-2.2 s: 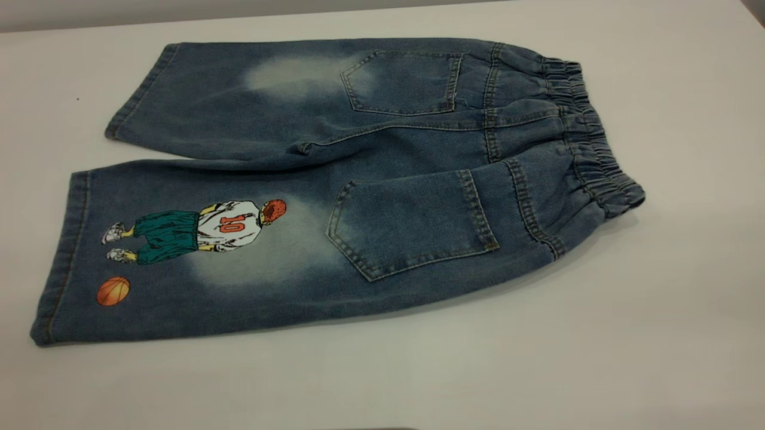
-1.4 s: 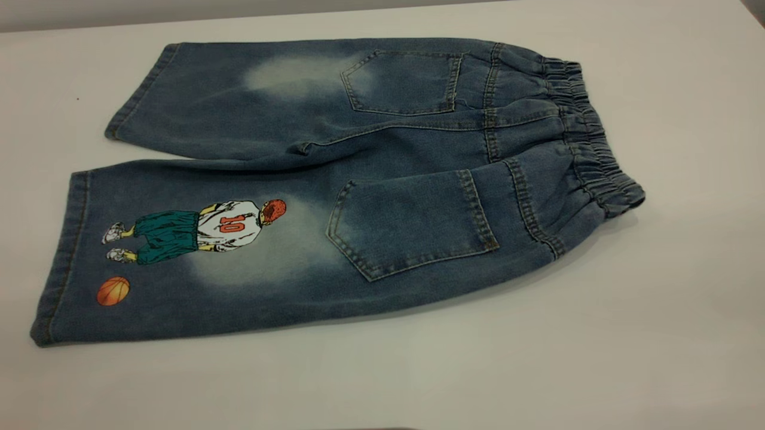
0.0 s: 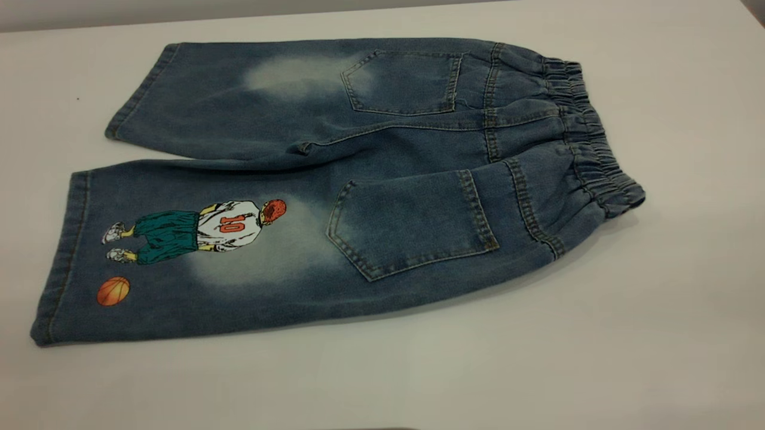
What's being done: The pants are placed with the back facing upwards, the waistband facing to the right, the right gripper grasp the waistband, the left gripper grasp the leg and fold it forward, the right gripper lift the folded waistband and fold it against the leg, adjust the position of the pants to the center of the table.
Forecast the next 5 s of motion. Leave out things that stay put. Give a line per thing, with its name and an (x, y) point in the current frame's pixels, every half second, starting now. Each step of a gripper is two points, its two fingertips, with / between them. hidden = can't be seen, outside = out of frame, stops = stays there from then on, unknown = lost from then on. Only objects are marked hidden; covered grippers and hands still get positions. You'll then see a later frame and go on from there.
robot's left gripper: outside outside outside outside outside outside outside outside/(37, 192) outside/(22, 300) outside/(46, 313) (9, 341)/(55, 336)
robot's right gripper: outside outside outside (700, 102)/(758, 136) (620, 161)/(665, 198) (593, 188)/(633, 222) (592, 185)/(605, 197) (589, 191)/(591, 193) stops

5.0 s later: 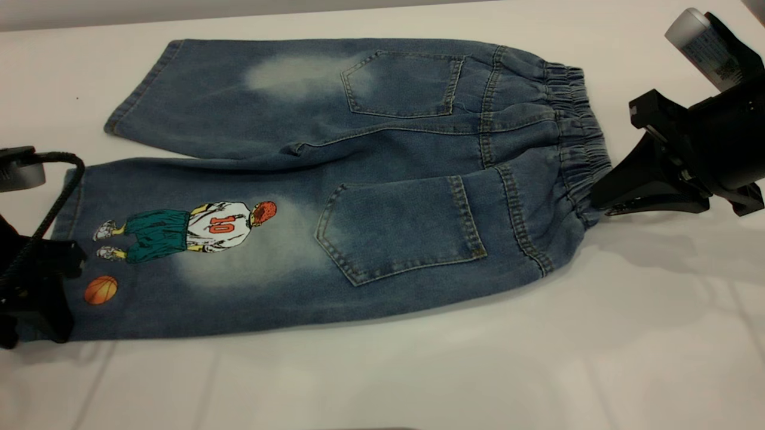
blue denim pants: (326, 186) (329, 177) (335, 122) (341, 93) (350, 94) (363, 93) (375, 91) (381, 91) (377, 90) (365, 88) (343, 84)
robot's left gripper: (9, 341)/(55, 336) (24, 282)/(28, 281) outside (29, 51)/(34, 50) (89, 15)/(93, 15) (125, 29)/(132, 30) (121, 20)/(157, 21) (135, 34)/(172, 40) (222, 64)/(255, 74) (270, 109)/(301, 119) (280, 119)/(311, 127)
robot's right gripper: (590, 196)/(592, 198) (592, 160)/(594, 162) (622, 4)/(624, 7) (604, 41)/(606, 43) (597, 20)/(599, 21) (595, 24)/(604, 28) outside/(620, 7) (581, 72)/(621, 95) (573, 94)/(610, 111) (560, 99)/(587, 116) (539, 63)/(541, 64)

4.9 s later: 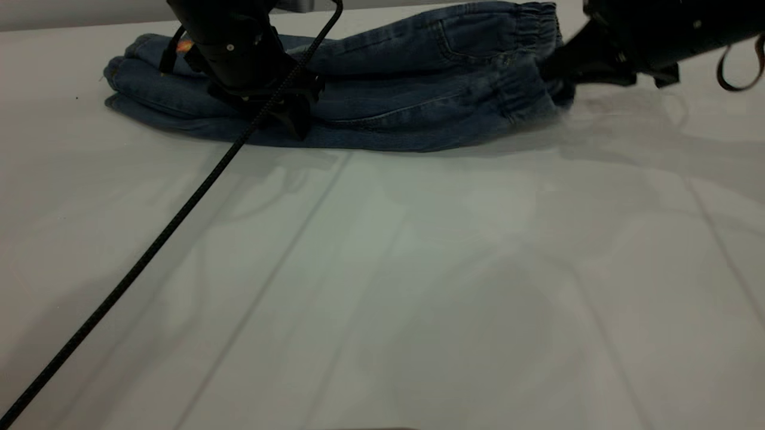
blue denim pants: (344, 85) (339, 80) (350, 82) (340, 87) (314, 96) (308, 96) (314, 98) (321, 100) (323, 104) (323, 110) (323, 110)
robot's left gripper: (279, 119)/(311, 127) (287, 126)/(319, 133) (354, 130)/(386, 140) (236, 16)/(269, 26) (149, 71)/(183, 78) (211, 112)/(242, 120) (252, 110)/(284, 118) outside outside outside outside
robot's right gripper: (545, 73)/(546, 75) (535, 43)/(537, 45) (553, 21)/(554, 22) outside outside outside outside outside outside outside outside

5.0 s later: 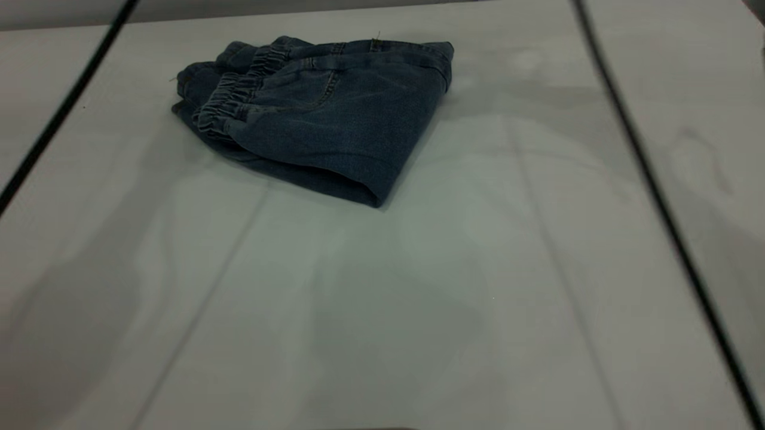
blue denim pants: (323, 110) (322, 112) (320, 114) (335, 117) stops
robot's left gripper: outside (311, 72)/(321, 92) (329, 130)/(347, 147) (372, 80)/(403, 89) outside outside outside outside outside outside outside

